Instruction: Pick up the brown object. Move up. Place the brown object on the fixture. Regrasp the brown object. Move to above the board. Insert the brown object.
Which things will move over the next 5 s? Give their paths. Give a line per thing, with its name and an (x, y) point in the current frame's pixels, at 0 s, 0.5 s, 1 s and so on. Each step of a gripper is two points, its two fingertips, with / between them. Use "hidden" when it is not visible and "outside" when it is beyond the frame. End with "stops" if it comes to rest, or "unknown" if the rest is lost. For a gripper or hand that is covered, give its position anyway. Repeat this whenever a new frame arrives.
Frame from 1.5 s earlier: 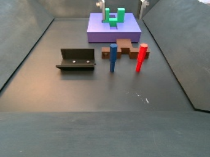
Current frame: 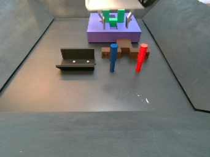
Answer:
brown T-shaped block: (125, 49) (125, 49) (125, 49) (125, 49) (125, 49) (125, 49) (125, 49) (126, 49) (128, 49) (129, 47) (129, 45)
gripper: (104, 27)/(125, 26) (106, 37)/(126, 36) (108, 37)/(128, 37) (111, 38)/(130, 38) (112, 40)/(131, 40) (112, 41)/(131, 41) (113, 44)/(132, 43) (119, 44)/(127, 44) (121, 44)/(129, 44) stops

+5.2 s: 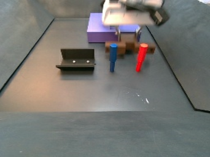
brown T-shaped block: (130, 45) (119, 34) (108, 23) (97, 15) (86, 12) (79, 15) (76, 23) (73, 32) (70, 41) (68, 48) (68, 50)
gripper: (122, 40)/(130, 40) (118, 32)/(127, 32) (104, 17)/(114, 18) (93, 5)/(103, 6) outside/(94, 0) (77, 2)/(87, 3) (71, 11)/(82, 12) (64, 19)/(75, 20) (64, 28)/(75, 29) (63, 34)/(74, 35) (64, 38)/(75, 39)

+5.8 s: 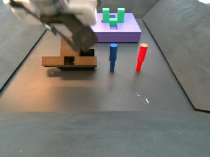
gripper: (55, 33)/(79, 34) (46, 23)/(72, 24) (41, 21)/(68, 21) (42, 23)/(69, 22) (48, 24)/(76, 23) (50, 25)/(77, 24) (54, 31)/(80, 32) (57, 34)/(82, 35) (58, 36)/(83, 37) (61, 40)/(85, 41) (60, 42)/(84, 43)

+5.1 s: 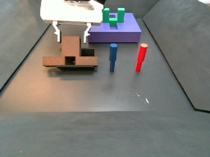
brown T-shaped block: (71, 53) (71, 53) (71, 53) (72, 52) (71, 50) (70, 41) (66, 18) (63, 0) hidden hidden hidden
gripper: (60, 42)/(83, 43) (60, 42)/(83, 43) (65, 43)/(80, 44) (67, 42)/(78, 43) (67, 40)/(77, 41) (67, 39)/(78, 39) (60, 3)/(73, 5) outside outside outside outside

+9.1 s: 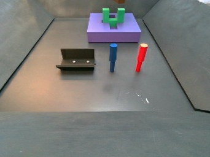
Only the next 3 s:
brown T-shaped block: (119, 0) (116, 2) (114, 4) (114, 10) (114, 15) (114, 17) (115, 17)
gripper: outside outside outside outside outside/(114, 2) (114, 2)/(114, 4) (114, 3)/(114, 5)

